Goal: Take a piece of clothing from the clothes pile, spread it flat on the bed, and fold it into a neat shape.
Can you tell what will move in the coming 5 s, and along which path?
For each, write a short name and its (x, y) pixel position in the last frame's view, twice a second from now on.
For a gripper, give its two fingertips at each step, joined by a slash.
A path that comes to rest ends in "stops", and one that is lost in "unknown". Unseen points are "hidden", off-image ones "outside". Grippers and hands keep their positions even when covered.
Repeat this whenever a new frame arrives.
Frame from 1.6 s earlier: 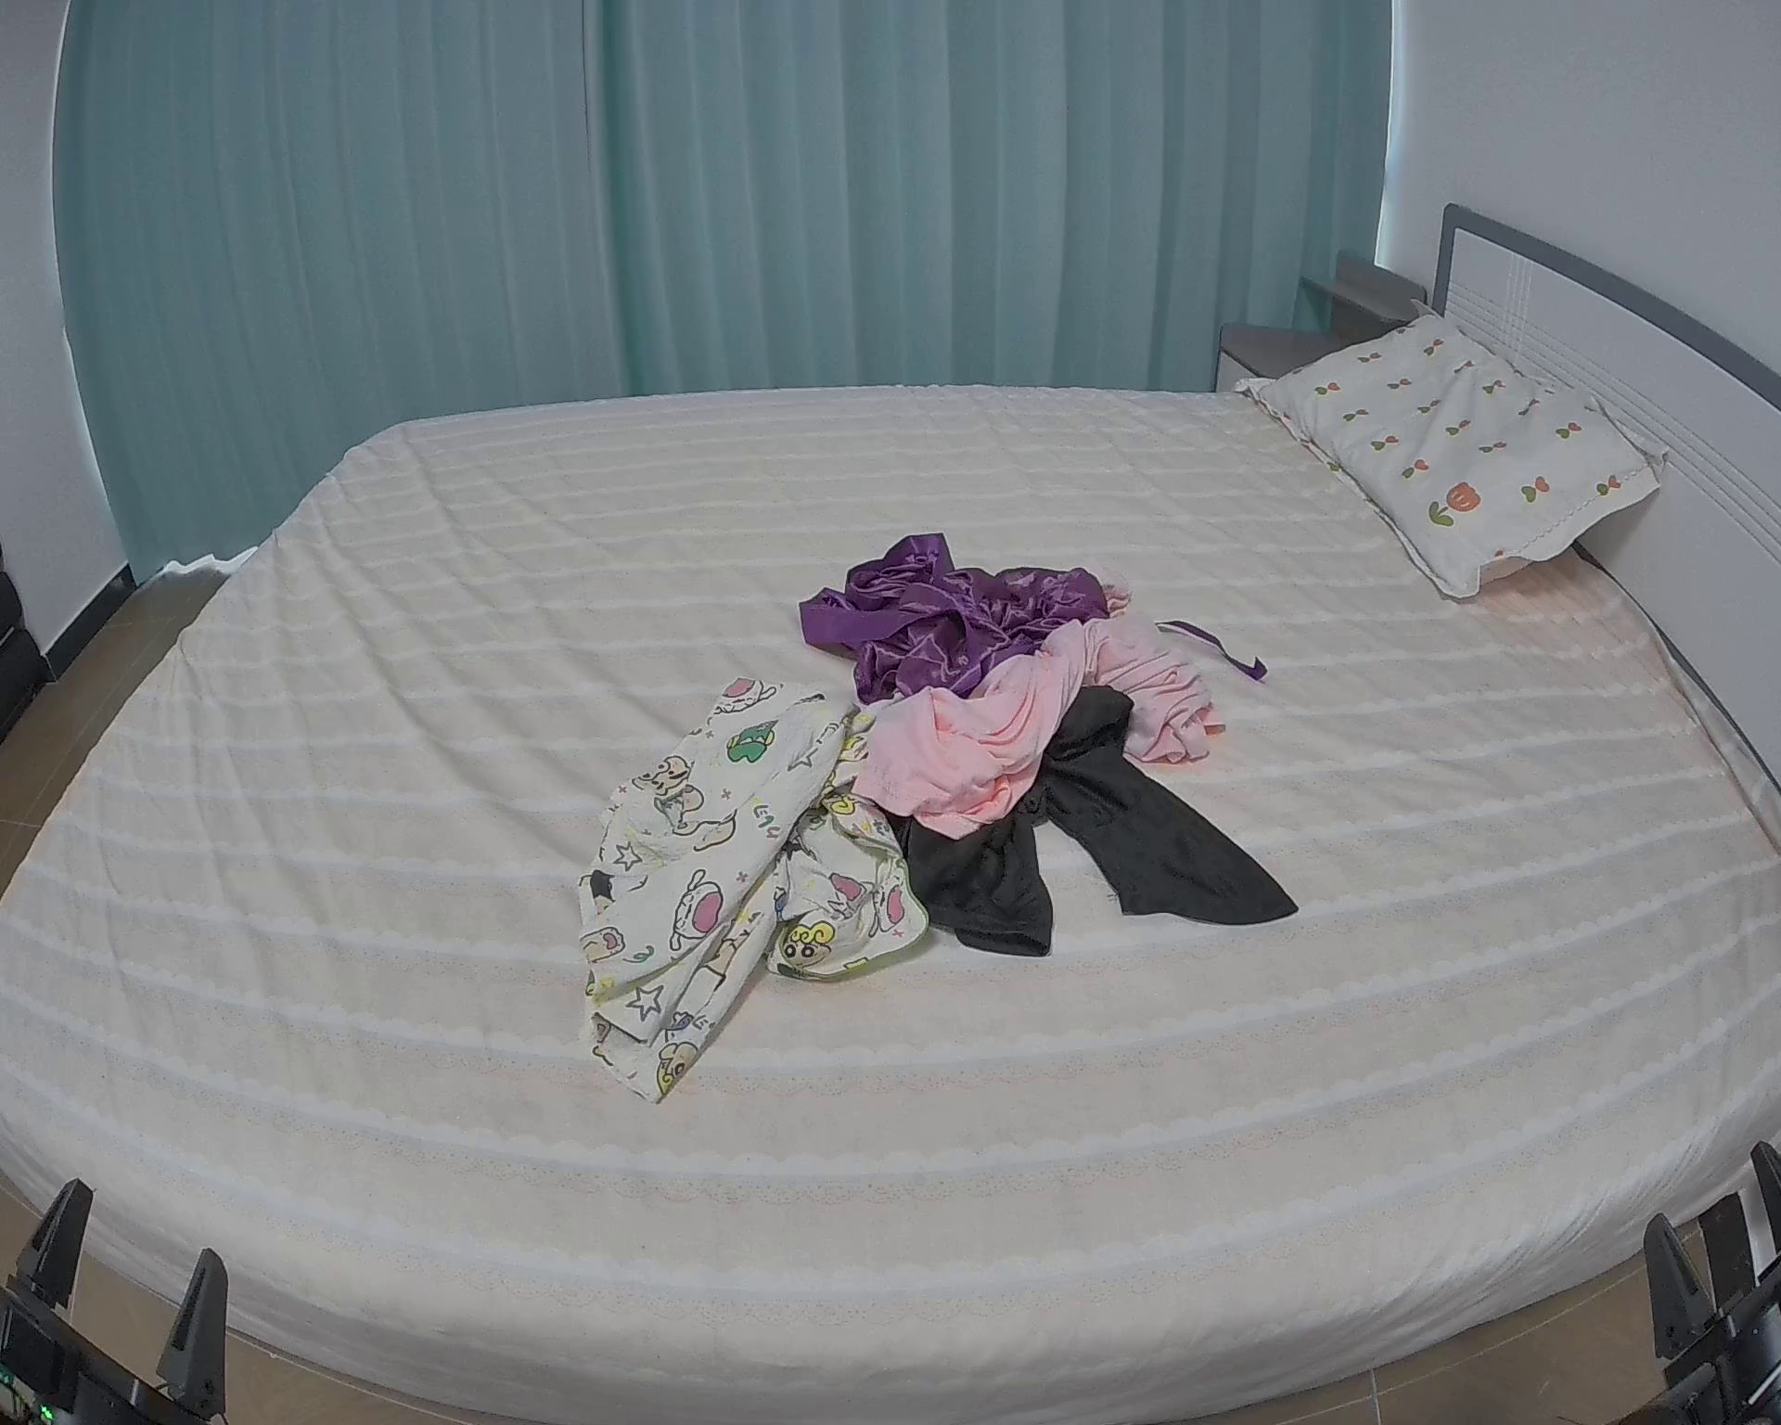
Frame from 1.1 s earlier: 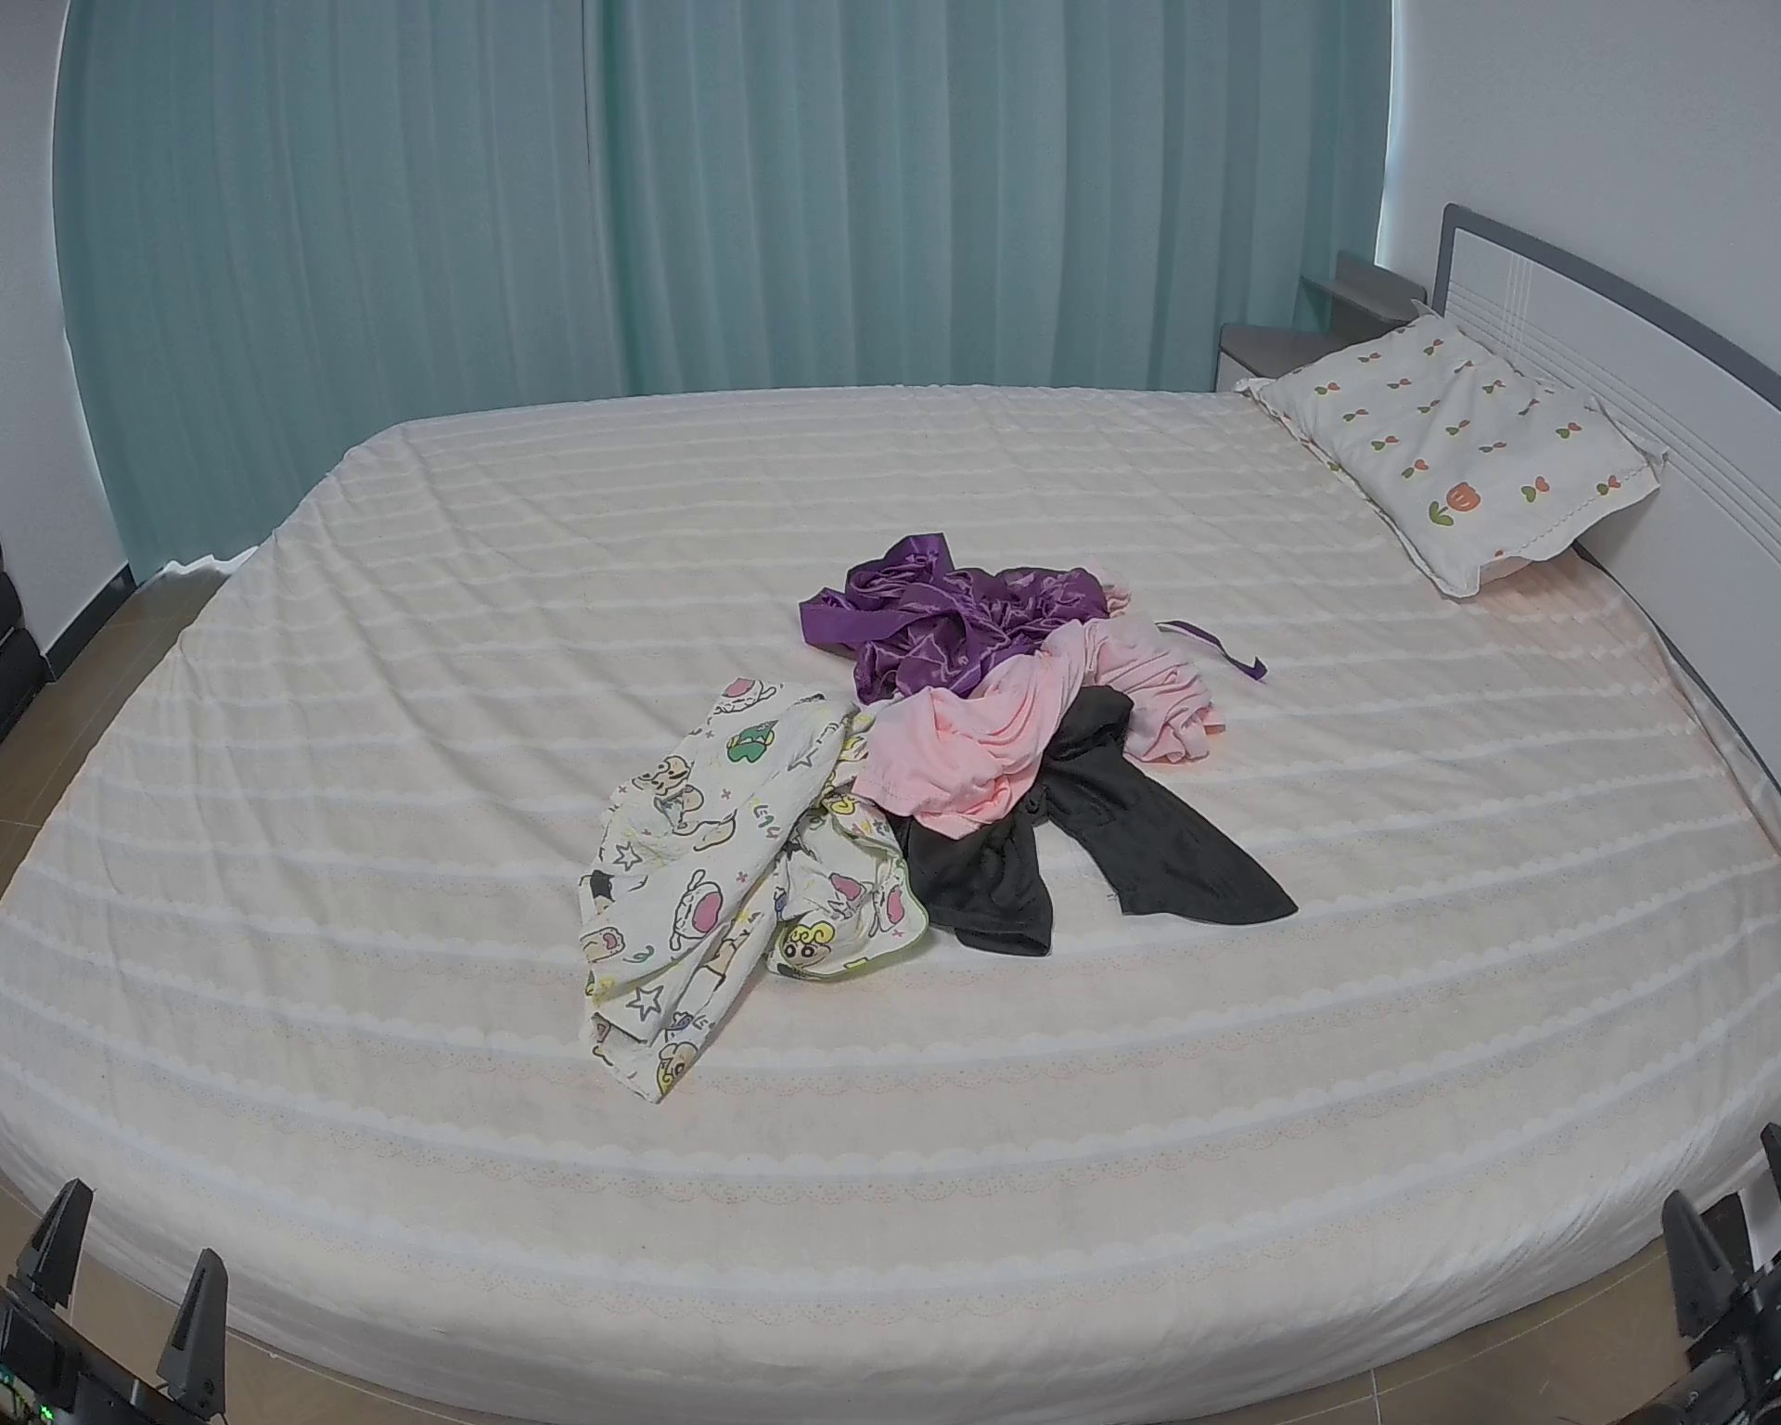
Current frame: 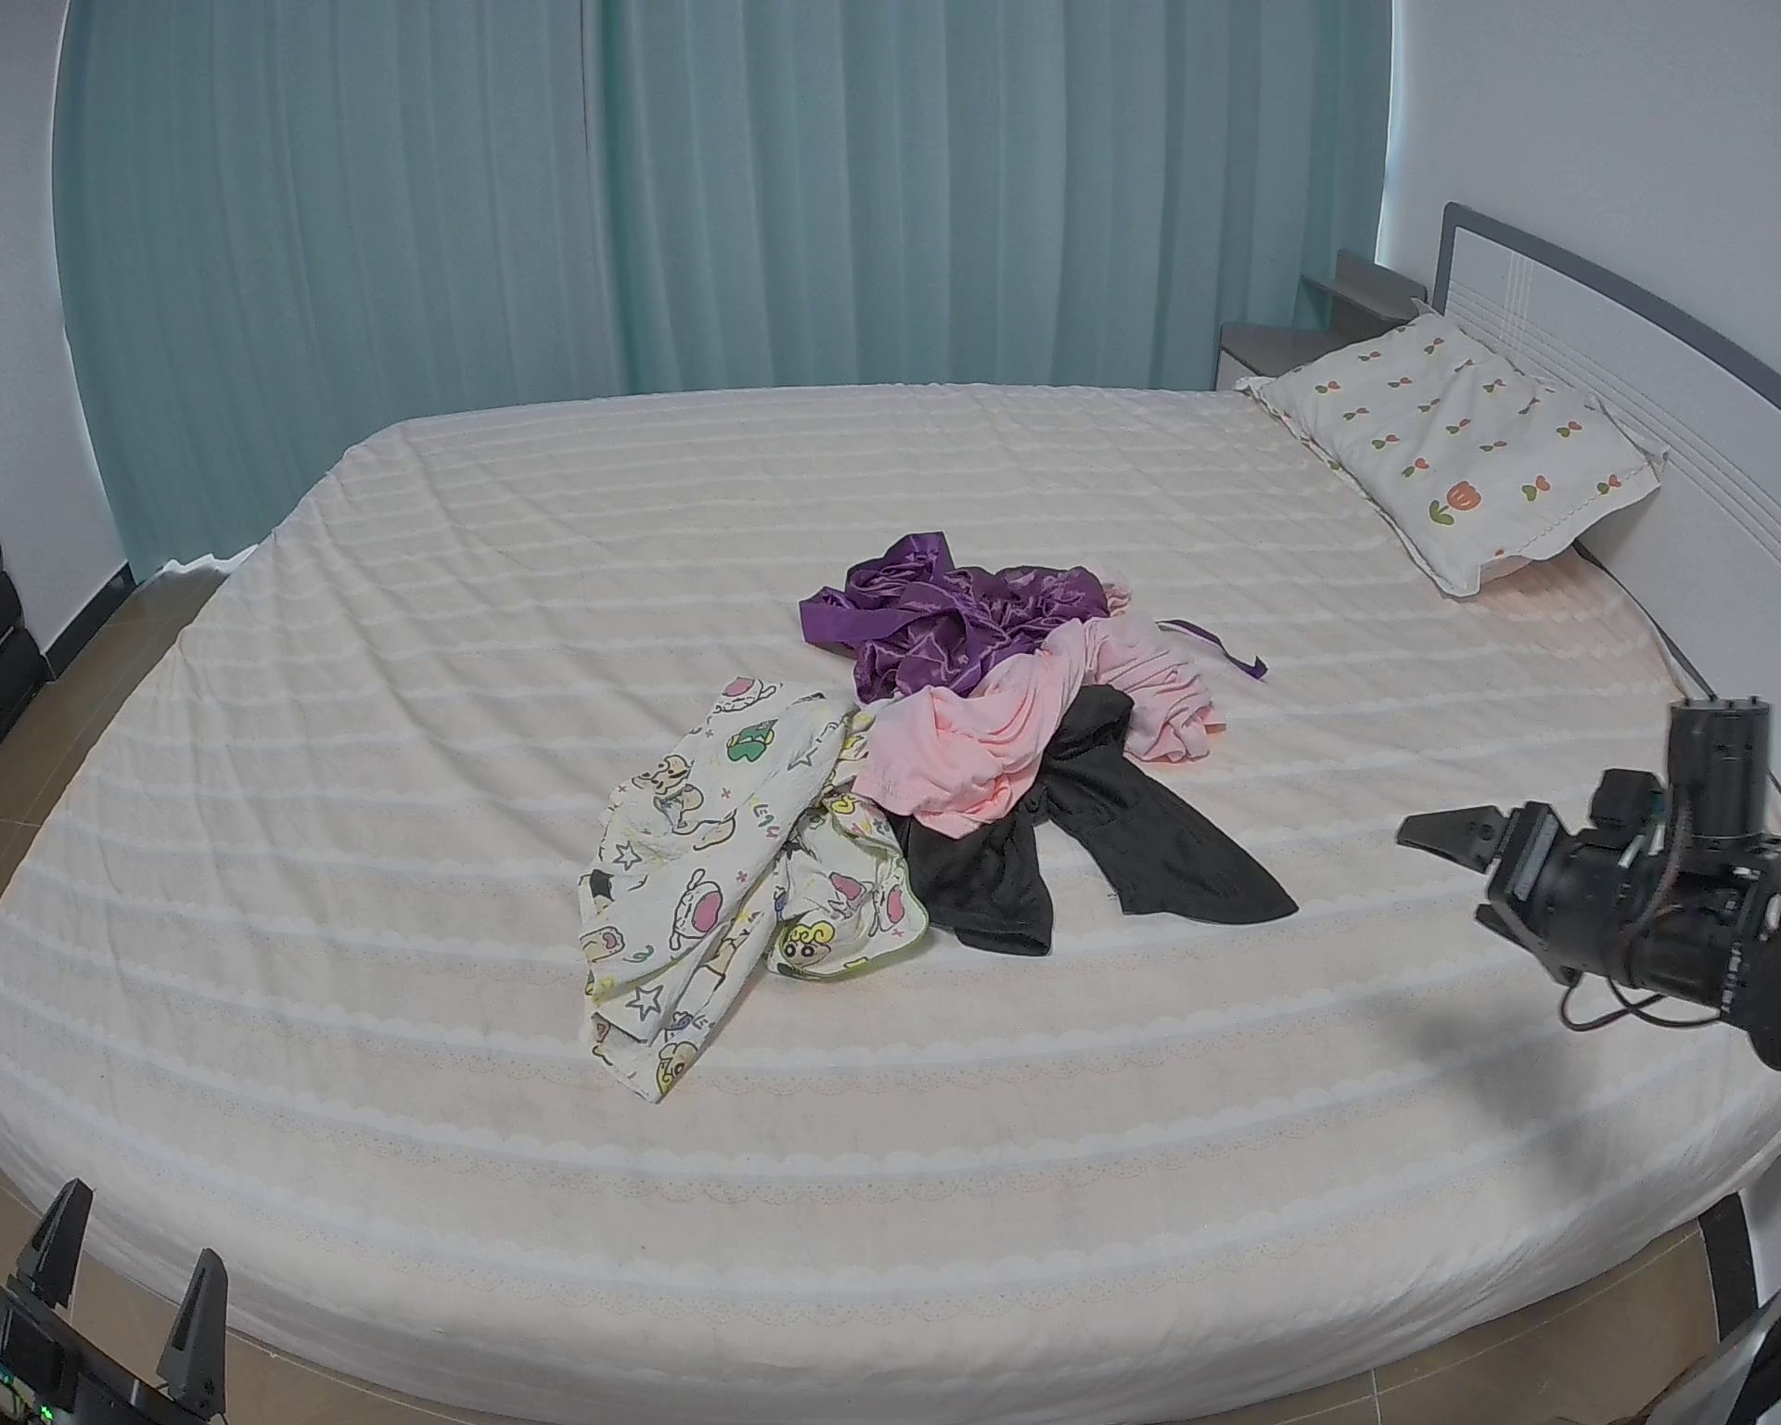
black T-shirt: (1080, 829) (1080, 829) (1080, 829) (1080, 836) (1083, 852) (1091, 866) stops
robot's left gripper: (85, 1186)/(212, 1255) (85, 1186)/(212, 1255) (85, 1186)/(212, 1255) (85, 1186)/(212, 1255) (86, 1186)/(213, 1256) (90, 1182)/(228, 1269) (58, 1095)/(182, 1182) (276, 1043)/(406, 1110) (590, 1027)/(735, 1004) (839, 987)/(975, 931) (939, 978)/(1054, 913)
robot's right gripper: (1411, 826)/(1486, 906) (1229, 826)/(1289, 927) (1182, 823)/(1234, 921) (1217, 884)/(1220, 891) (1243, 952)/(1246, 959) (1257, 986)/(1260, 993) stops

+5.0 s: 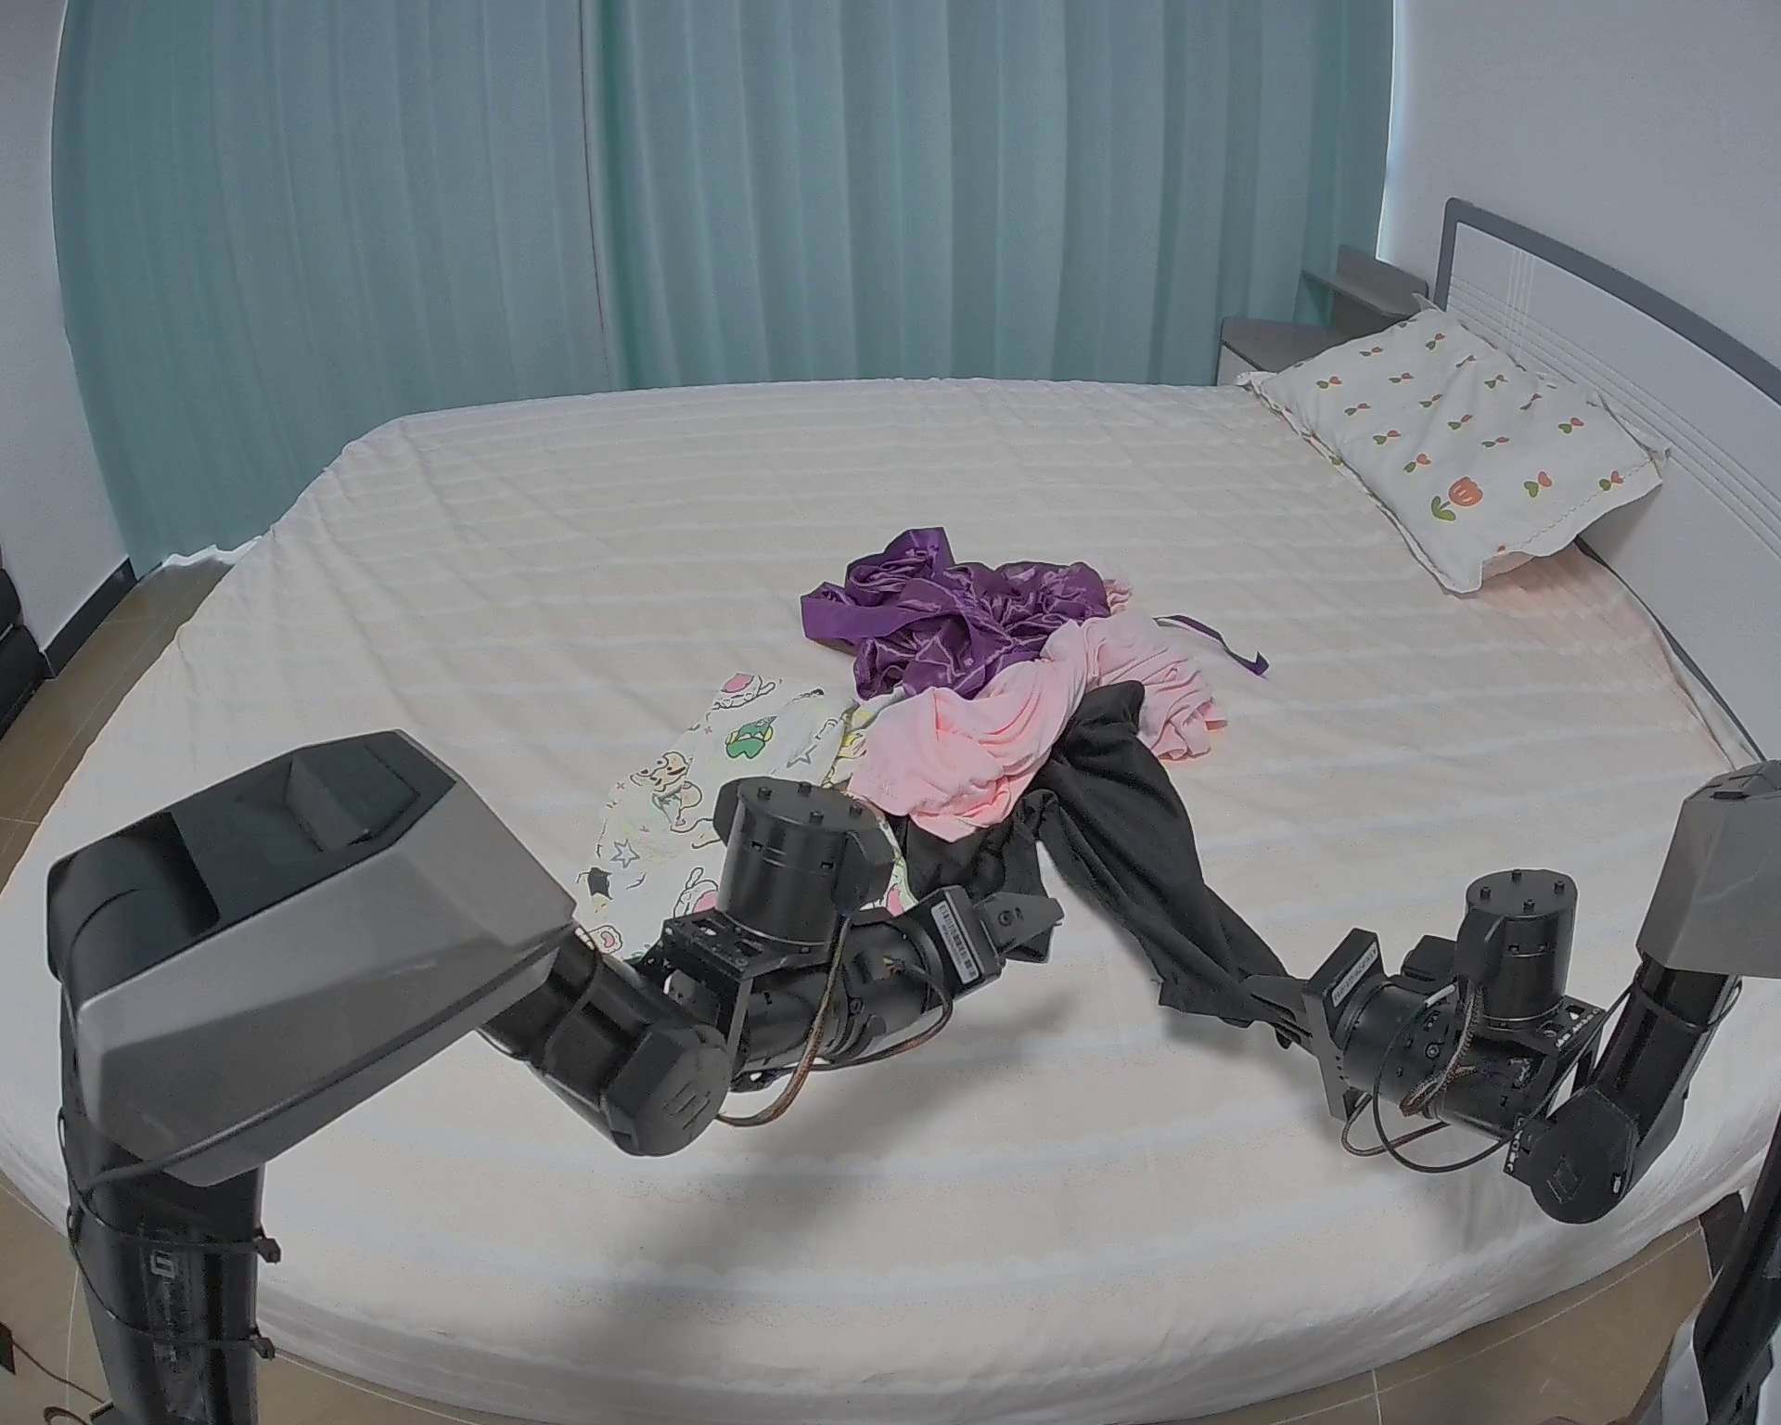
black T-shirt: (1091, 866) (1091, 866) (1091, 866) (1091, 866) (1091, 866) (1089, 862) (1061, 835) (1013, 820) (985, 867) (967, 938) (962, 946)
robot's left gripper: (939, 978)/(1054, 913) (951, 932)/(1051, 857) (925, 944)/(1027, 867) (936, 924)/(1035, 849) (921, 914)/(1023, 843) (953, 898)/(958, 894) (907, 778)/(912, 772) (741, 459)/(747, 451) (587, 599)/(594, 592) (573, 826)/(580, 820) (589, 877)/(596, 872)
robot's right gripper: (1246, 985)/(1248, 993) (1243, 985)/(1245, 992) (1243, 986)/(1245, 993) (1242, 984)/(1244, 991) (1240, 985)/(1243, 991) (1237, 987)/(1240, 994) (1233, 919)/(1235, 926) (1349, 468)/(1349, 478) (1361, 520)/(1362, 529) (1290, 700)/(1292, 707) (1275, 760)/(1277, 767)

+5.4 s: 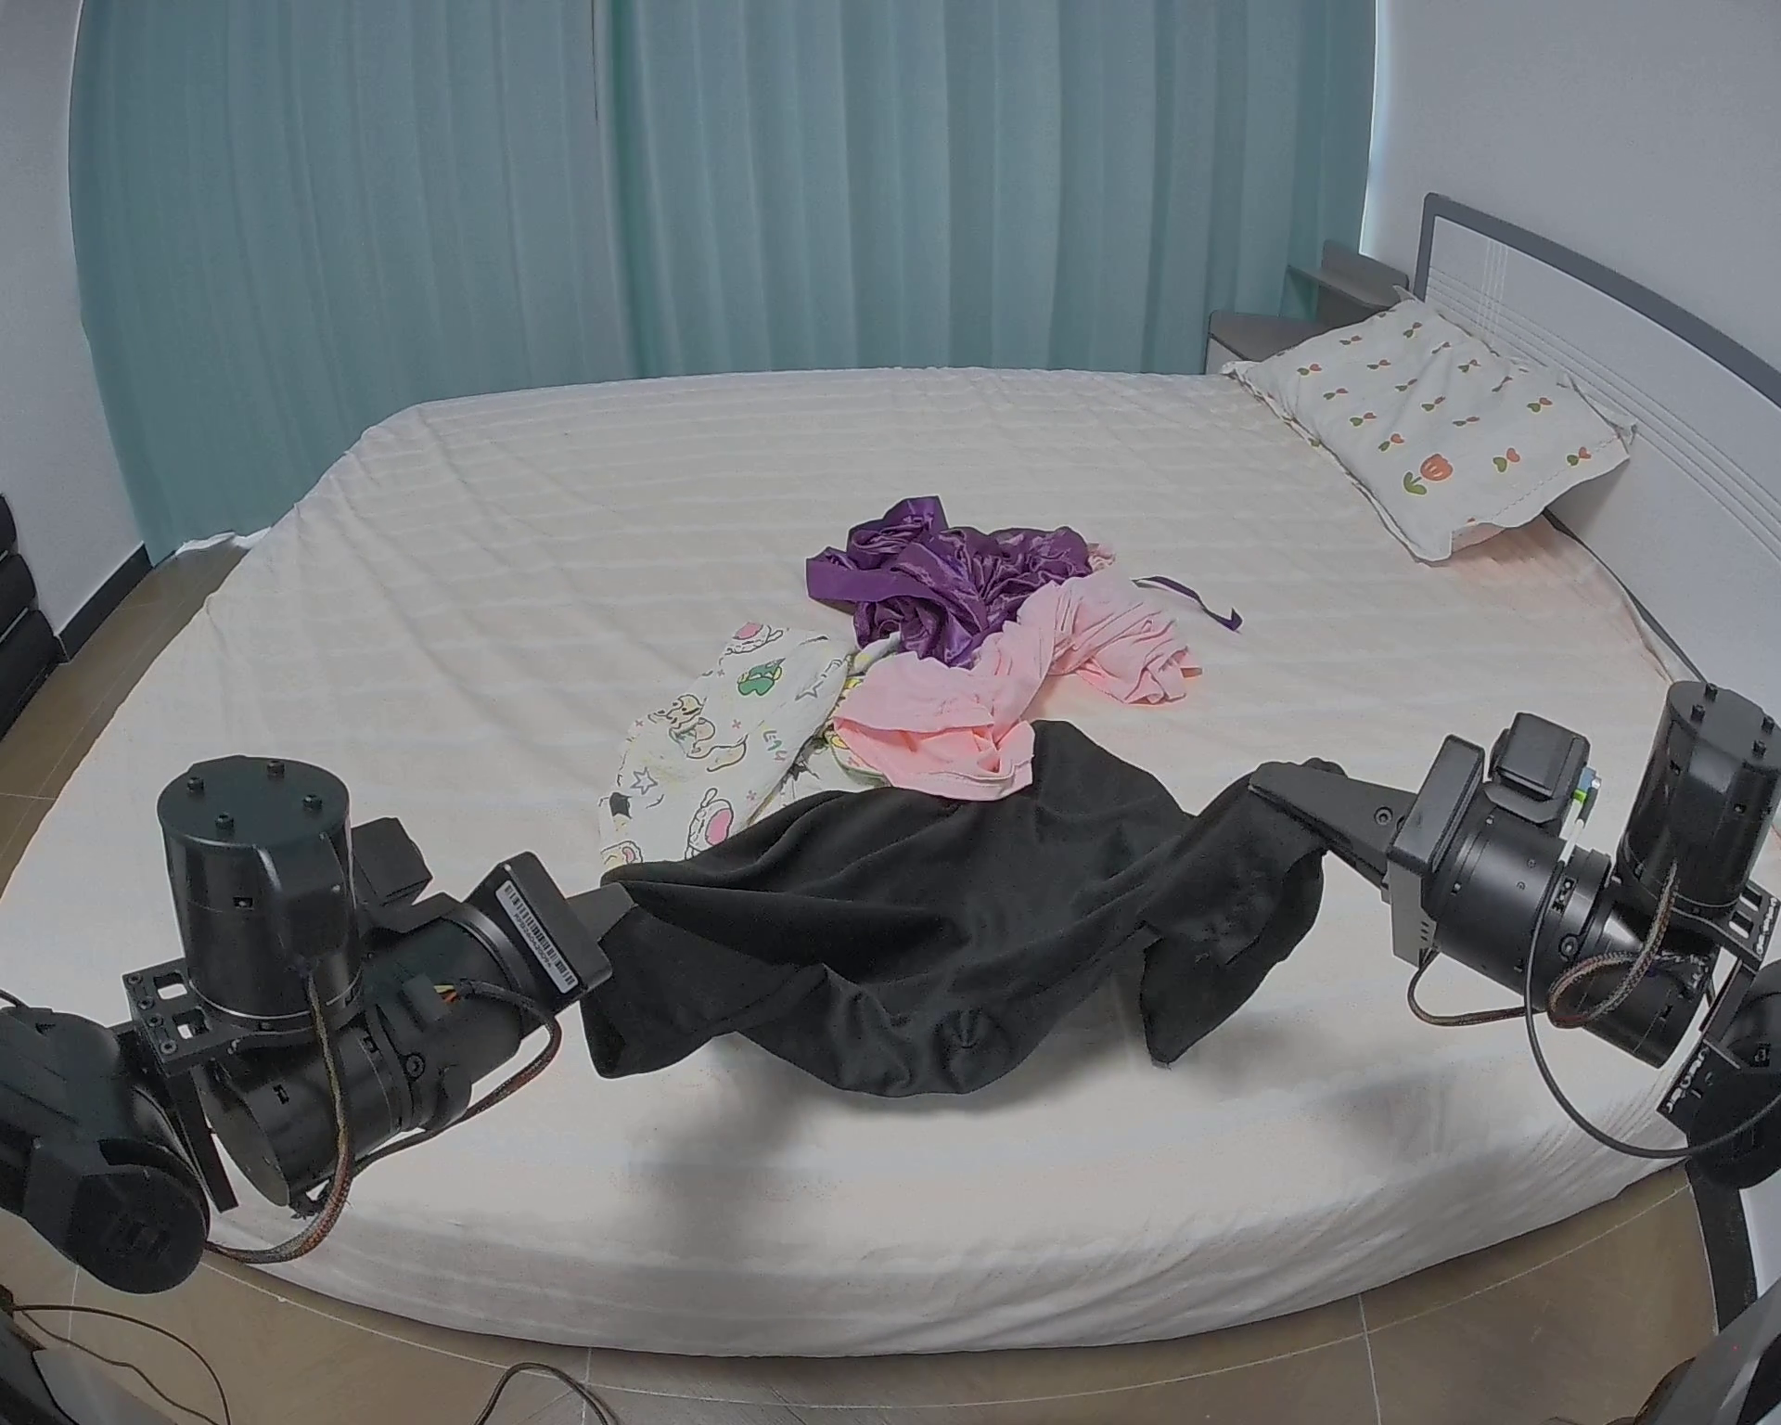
black T-shirt: (960, 910) (966, 899) (960, 892) (945, 876) (946, 877) (925, 898) (915, 915) (924, 889) (1093, 828) (1119, 781) (1024, 812)
robot's left gripper: (617, 905)/(623, 899) (628, 897)/(635, 891) (621, 871)/(627, 865) (614, 856)/(621, 849) (614, 856)/(621, 850) (616, 861)/(622, 854) (613, 859)/(619, 852) (581, 799)/(587, 791) (499, 628)/(506, 618) (462, 624)/(468, 614) (547, 668)/(553, 658)
robot's right gripper: (1263, 773)/(1266, 780) (1280, 759)/(1282, 766) (1319, 711)/(1320, 719) (1361, 675)/(1362, 683) (1387, 654)/(1388, 662) (1388, 656)/(1389, 663) (1376, 679)/(1377, 686) (1367, 706)/(1368, 712) (1631, 310)/(1626, 320) (1560, 115)/(1559, 126) (1372, 231)/(1375, 239)

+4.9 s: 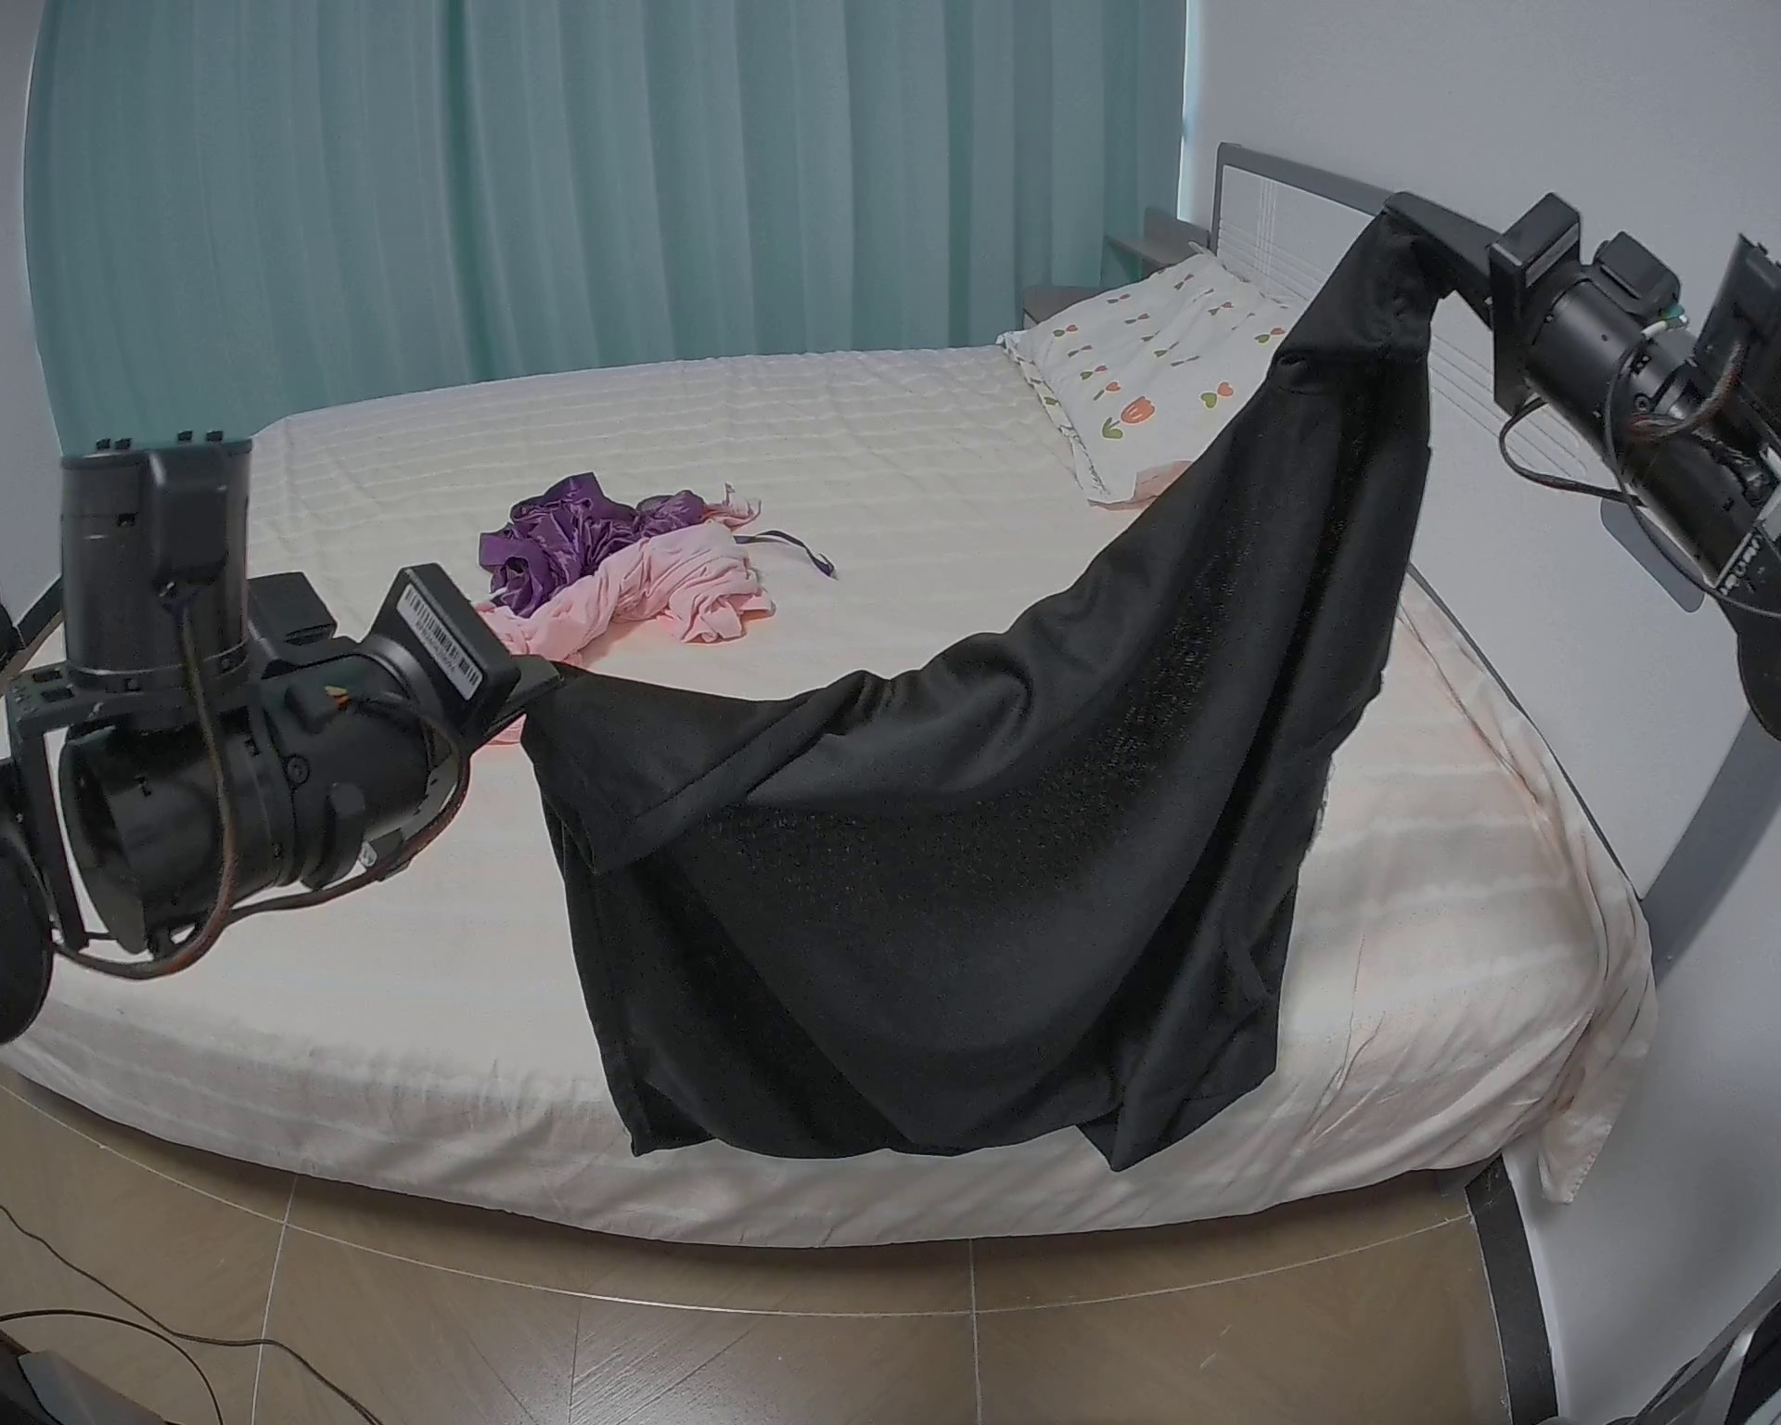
black T-shirt: (1030, 799) (1002, 866) (988, 956) (972, 1042) (960, 1090) (960, 1094) (960, 1094) (960, 1094) (960, 1094) (957, 1095) (944, 1100)
robot's left gripper: (540, 684)/(546, 676) (562, 653)/(567, 645) (600, 711)/(605, 704) (631, 789)/(635, 782) (557, 853)/(628, 747) (536, 920)/(610, 816) (536, 1002)/(610, 890) (551, 1066)/(610, 942) (563, 1200)/(659, 1119) (550, 1277)/(665, 1234) (557, 1295)/(565, 1294)
robot's right gripper: (1395, 203)/(1397, 212) (1330, 292)/(1333, 300) (1293, 390)/(1296, 397) (1228, 550)/(1232, 556) (1204, 624)/(1274, 701) (1274, 726)/(1344, 795) (1313, 819)/(1381, 892) (1244, 933)/(1315, 1005) (1229, 986)/(1304, 1052) (1227, 1001)/(1302, 1064) (1224, 1007)/(1300, 1068)

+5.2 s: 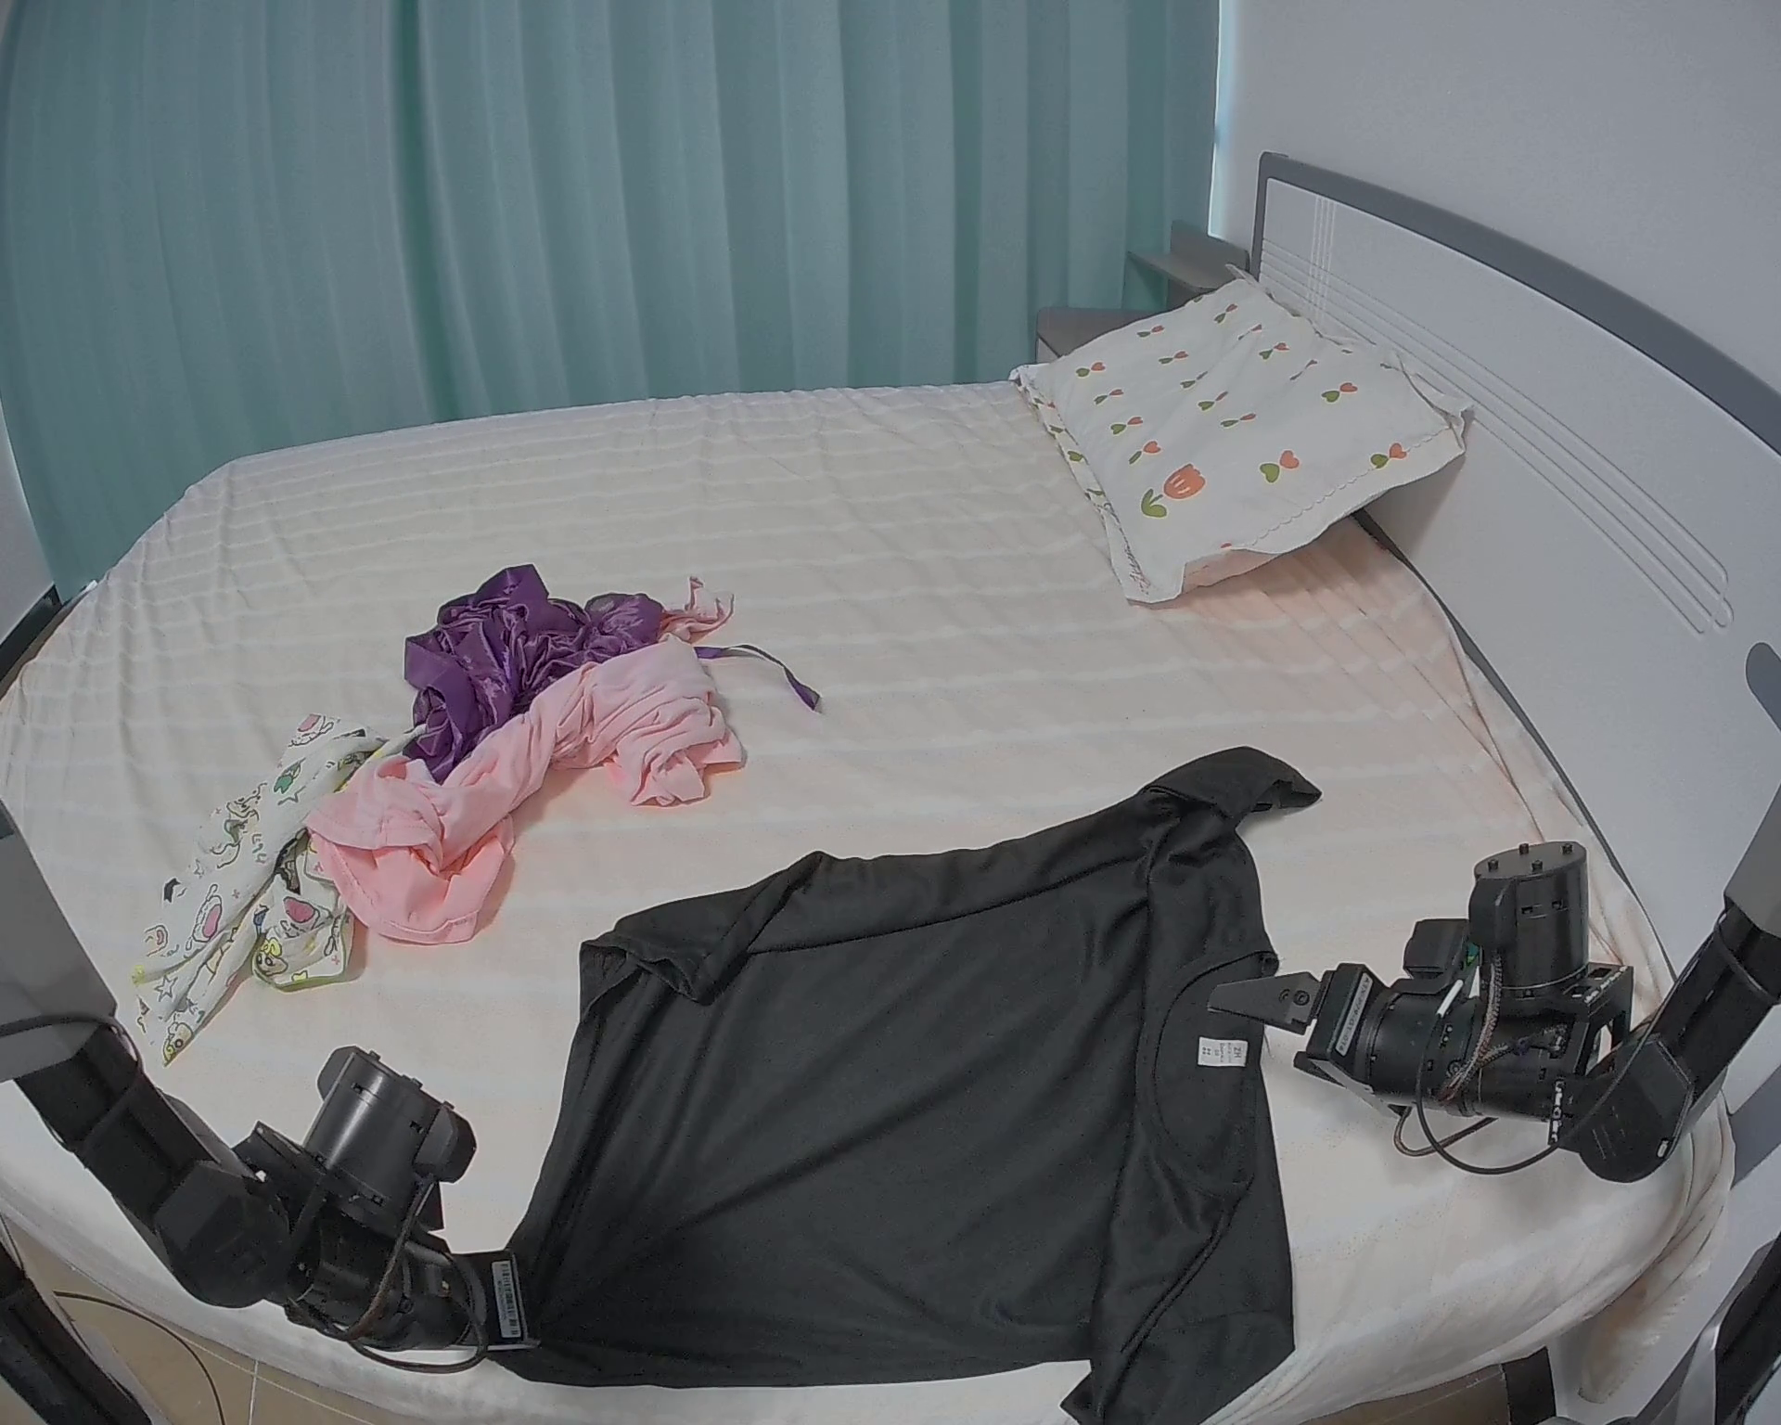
black T-shirt: (938, 1102) (923, 1107) (908, 1111) (902, 1113) (902, 1113) (893, 1098) (841, 1076) (829, 1072) (829, 1072) (839, 1069) (863, 1062)
robot's left gripper: (520, 1322)/(528, 1322) (477, 1324)/(488, 1324) (423, 1278)/(552, 1258) (480, 1106)/(573, 1022) (557, 999)/(649, 917) (601, 925)/(608, 919) (488, 894)/(494, 887) (453, 938)/(524, 858) (447, 1026)/(523, 928) (476, 1066)/(556, 966) (493, 1136)/(579, 1045)
robot's right gripper: (1217, 995)/(1298, 1055) (1134, 1013)/(1237, 1057) (1173, 1002)/(1274, 1045) (1185, 995)/(1277, 1048) (1186, 997)/(1277, 1052) (1187, 998)/(1278, 1053) (1175, 1008)/(1258, 1070) (1144, 1060)/(1226, 1115) (1078, 1020)/(1160, 1077) (1097, 1050)/(1102, 1053) (1201, 992)/(1205, 996)

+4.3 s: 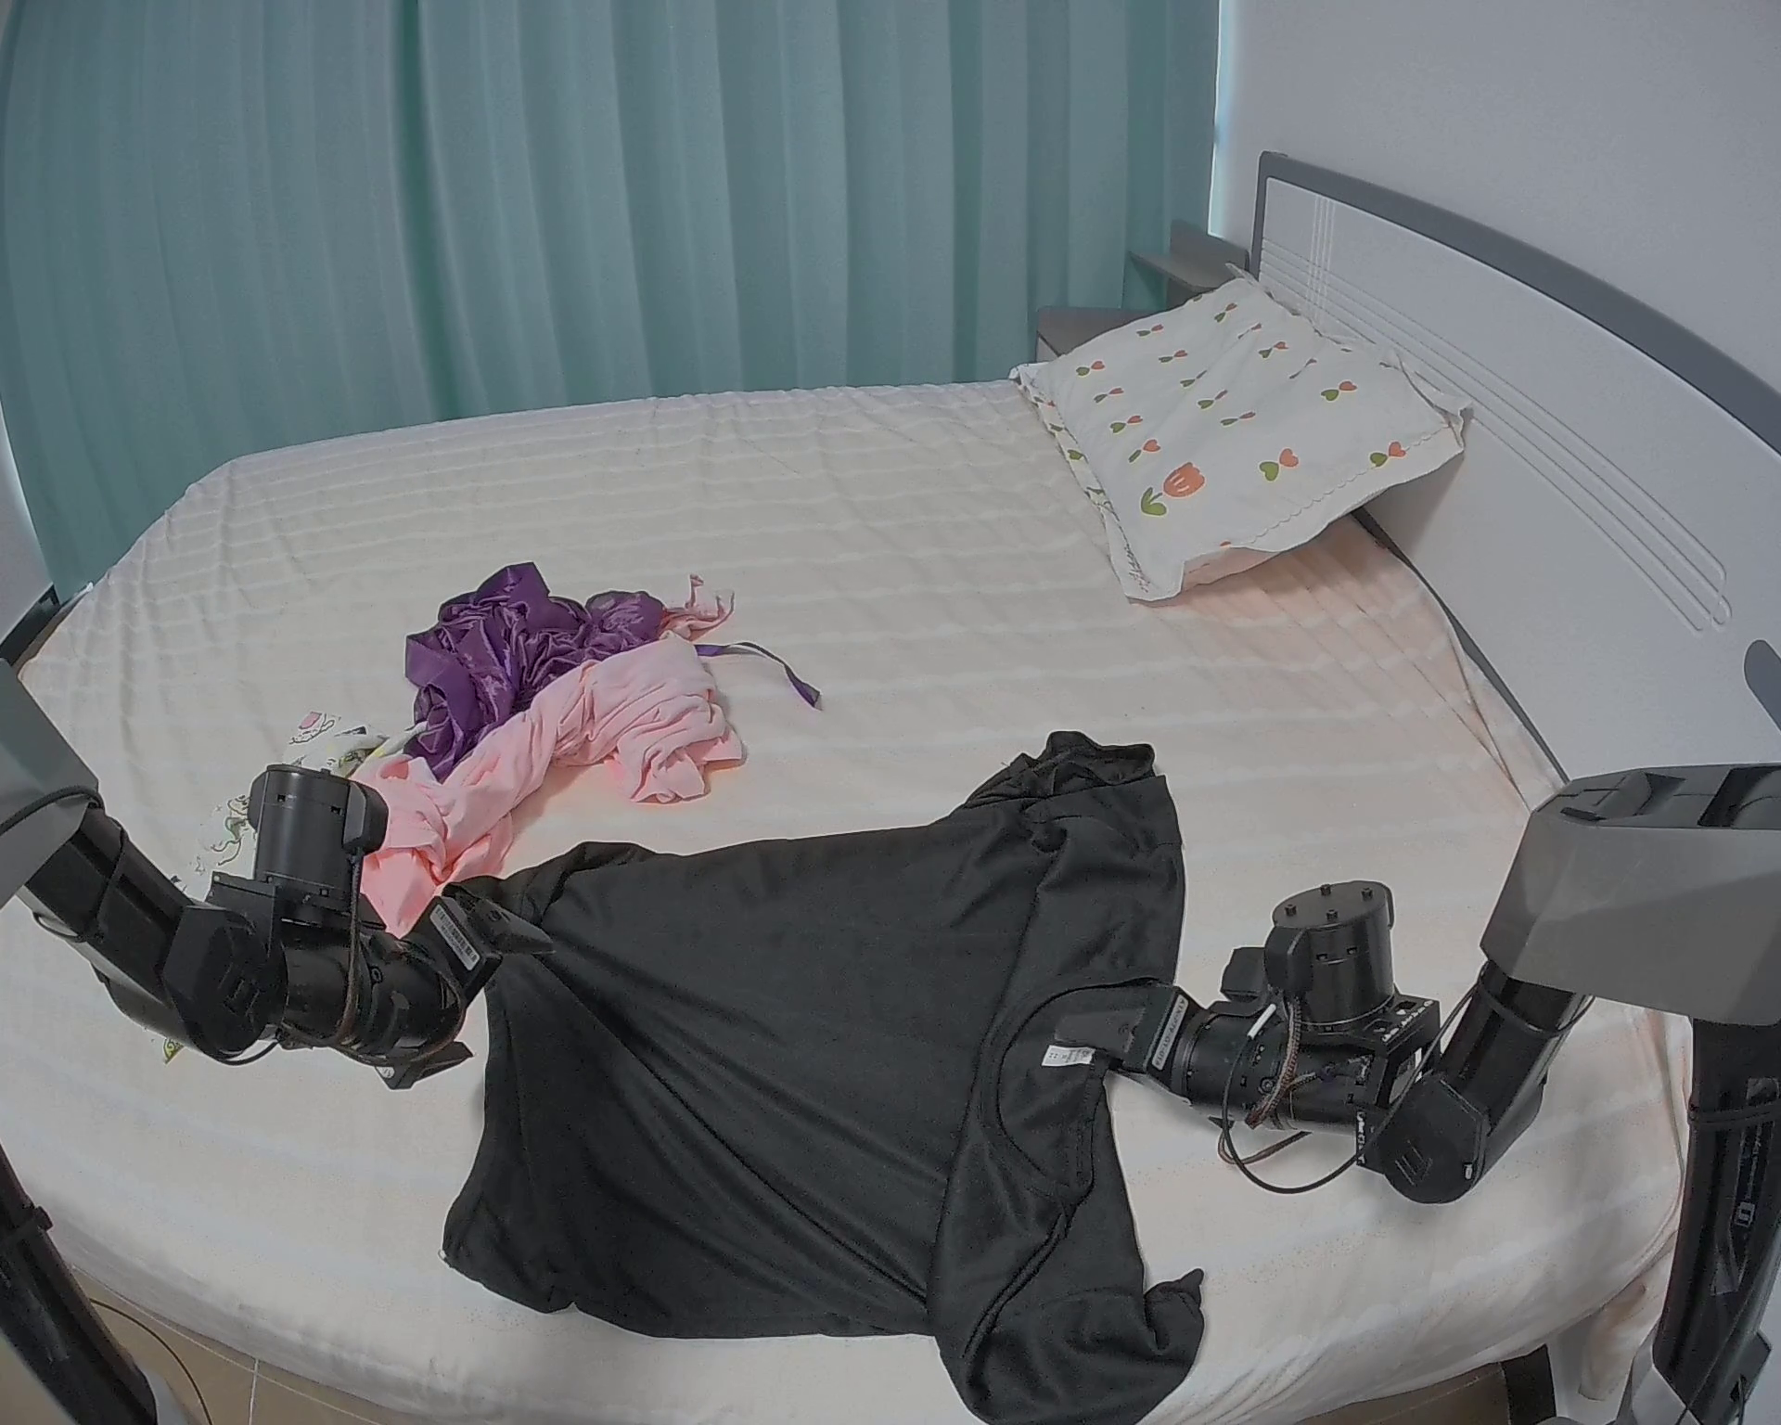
black T-shirt: (829, 1072) (853, 1065) (877, 1058) (899, 1051) (911, 1046) (924, 1040) (928, 1033) (927, 991) (927, 961) stops
robot's left gripper: (469, 1049)/(547, 946) (483, 1110)/(567, 1015) (504, 1155)/(591, 1067) (523, 1171)/(610, 1083) (523, 1177)/(611, 1090) (520, 1168)/(608, 1080) (504, 1126)/(589, 1030) (480, 1168)/(569, 1074) (496, 1210)/(589, 1123) (514, 1189)/(601, 1099) (561, 1165)/(567, 1158)
robot's right gripper: (1065, 1023)/(1110, 1056) (1147, 1033)/(1152, 1036) (1279, 941)/(1282, 945) (1374, 881)/(1377, 885) (1400, 869)/(1407, 878) (1373, 830)/(1428, 901) (1358, 834)/(1418, 908) (1310, 963)/(1382, 1034) (1227, 1046)/(1311, 1108) (1187, 1070)/(1277, 1120) (1148, 1084)/(1246, 1119)

